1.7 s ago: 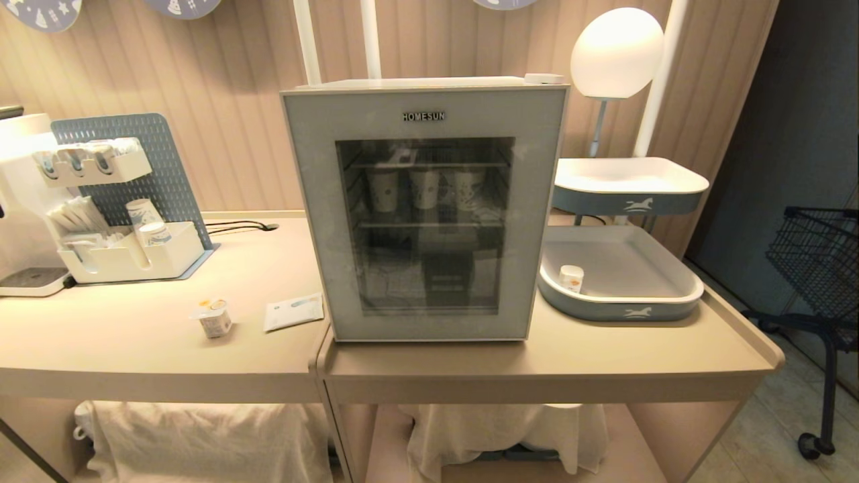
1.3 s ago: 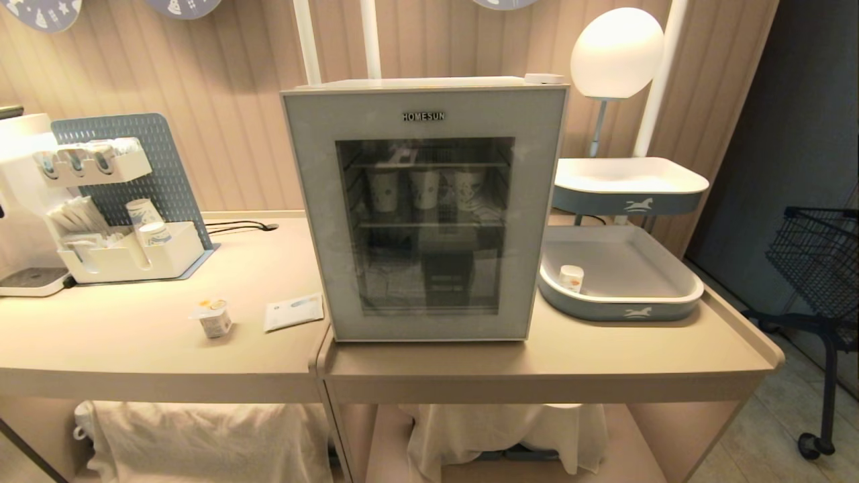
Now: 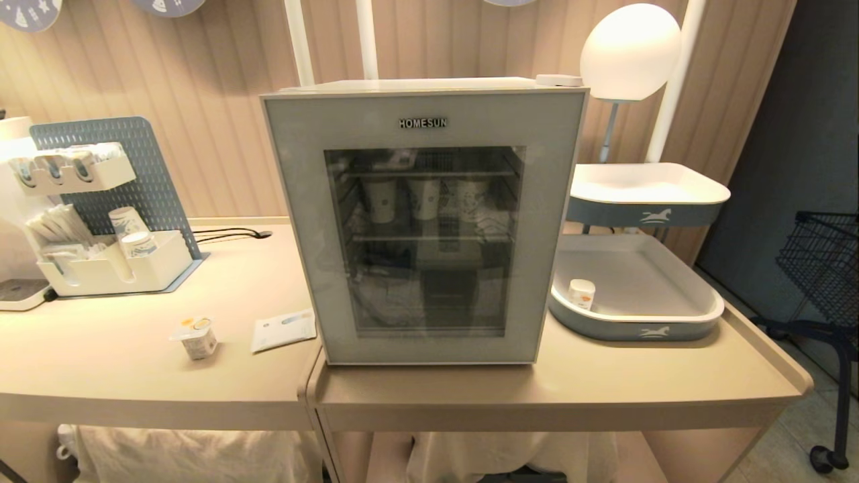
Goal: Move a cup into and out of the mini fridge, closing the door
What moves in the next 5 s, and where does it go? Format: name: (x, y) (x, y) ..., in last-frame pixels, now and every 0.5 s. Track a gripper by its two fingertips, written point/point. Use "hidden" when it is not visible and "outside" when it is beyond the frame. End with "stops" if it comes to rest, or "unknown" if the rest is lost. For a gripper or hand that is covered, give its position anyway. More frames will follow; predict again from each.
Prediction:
mini fridge glass door: (428, 228) (428, 228) (428, 228) (428, 228) (428, 228) (429, 228) (431, 228) (429, 230) (421, 238) (412, 253) (410, 270)
robot's left gripper: outside outside (185, 225)/(221, 202) (260, 250)/(257, 254) (296, 253)/(306, 267) (302, 256)/(316, 269) (323, 256)/(336, 268) (320, 249)/(332, 262) (309, 266)/(319, 283) (293, 301)/(298, 335) (224, 375)/(189, 482)

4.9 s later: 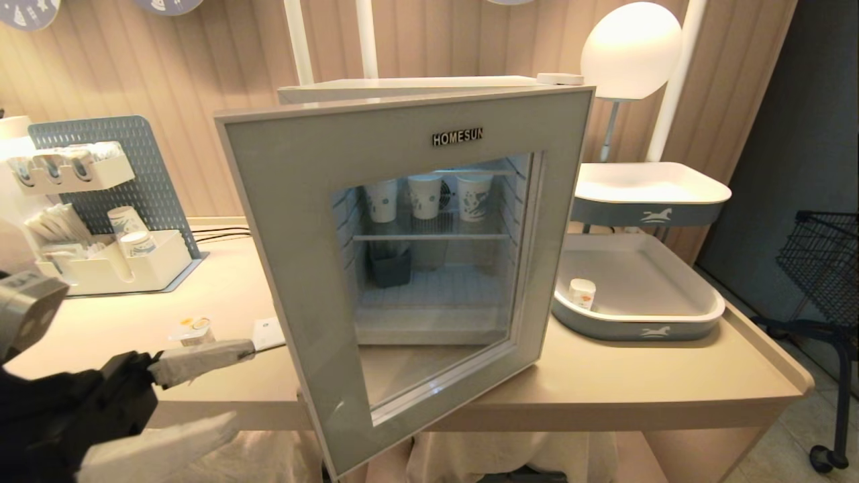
mini fridge glass door: (408, 267) (411, 272) (412, 272) (412, 272) (412, 272) (430, 287) (548, 312) (705, 309) (705, 274) (700, 256) (694, 250)
robot's left gripper: (254, 341)/(239, 420) outside outside (117, 284)/(119, 283) (289, 256)/(290, 256) (360, 269)/(360, 269) (466, 374)/(467, 377) (523, 305)/(525, 306) (45, 40)/(45, 35) outside outside

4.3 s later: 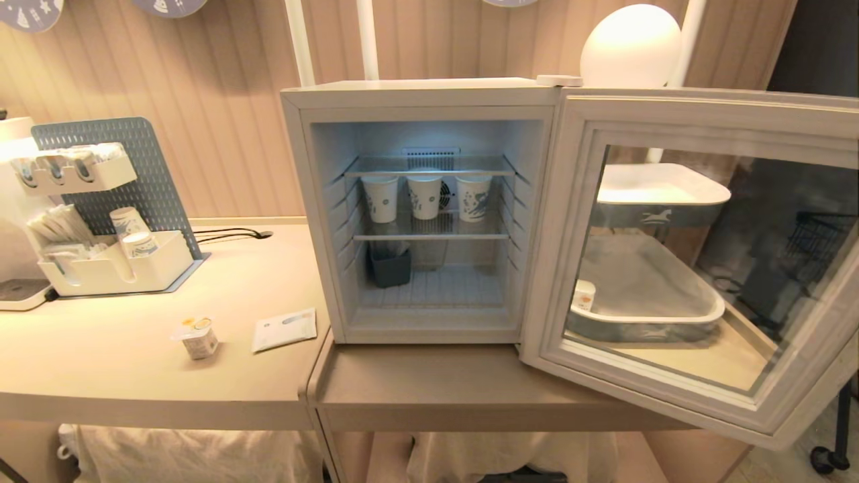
mini fridge glass door: (702, 258) (696, 252) (691, 246) (691, 246) (694, 248) (694, 248) (689, 242) (683, 235) stops
small white yogurt cup: (196, 338) (196, 338) (196, 338) (196, 338) (196, 338) (197, 336) (203, 330) (209, 322) stops

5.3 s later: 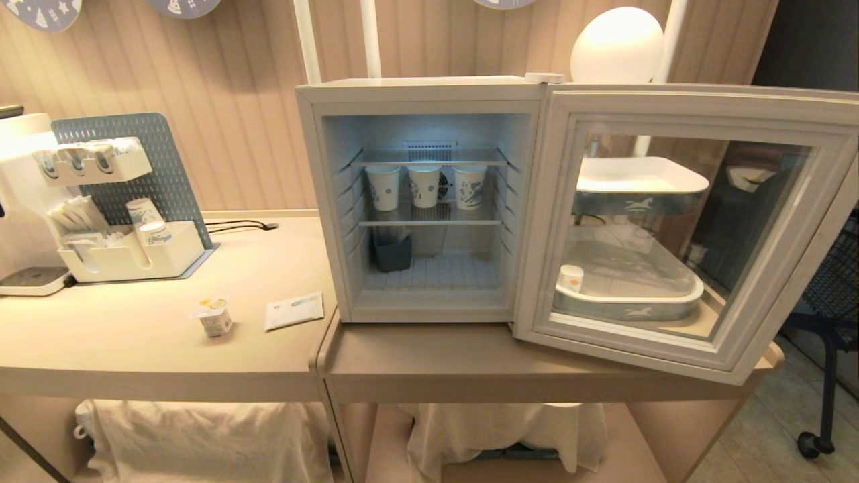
mini fridge glass door: (679, 231) (679, 231) (686, 231) (694, 231) (723, 230) (770, 229) (813, 229) (834, 233) (835, 250) (845, 283) hidden
small white yogurt cup: (213, 318) (213, 318) (220, 317) (226, 317) (254, 317) (300, 316) (347, 315) (394, 314) (441, 312) (488, 311) (535, 309)

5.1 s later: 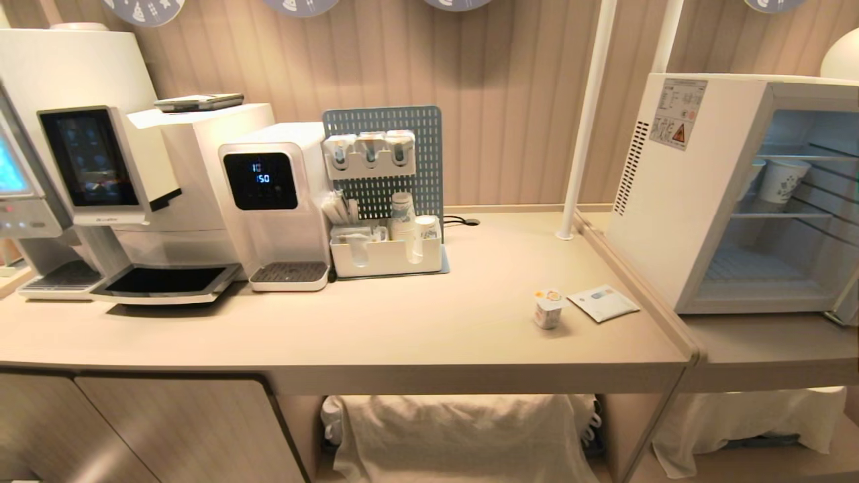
small white yogurt cup: (548, 309) (587, 309) (587, 309) (600, 329) stops
robot's right gripper: outside outside outside outside outside (731, 373)/(733, 373) (644, 365)/(646, 364) (619, 357)/(647, 354) (604, 356)/(645, 350) (586, 337)/(630, 331) (577, 327)/(621, 322)

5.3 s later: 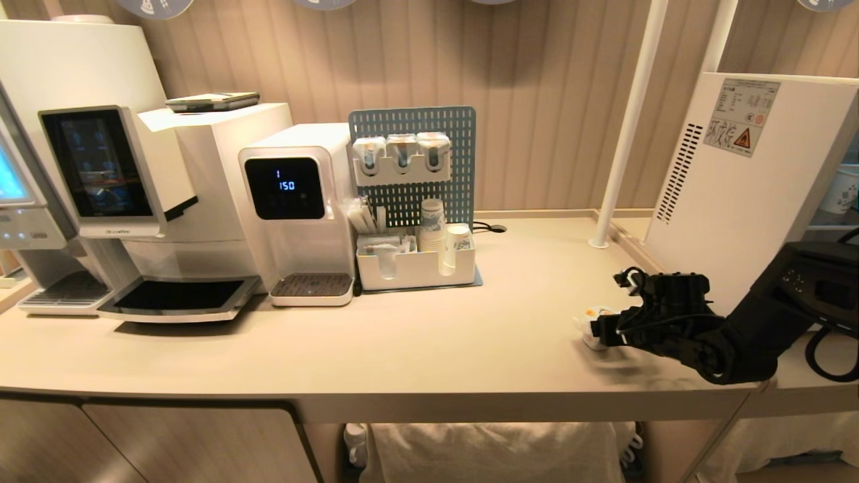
small white yogurt cup: (597, 329) (597, 327) (600, 327) (650, 306) (700, 285) (780, 278) hidden hidden hidden hidden hidden
robot's right gripper: (575, 324)/(619, 319) (582, 320)/(610, 317) (588, 321)/(611, 319) (599, 306)/(621, 304) (624, 282)/(650, 280) (756, 255)/(793, 257) outside stops

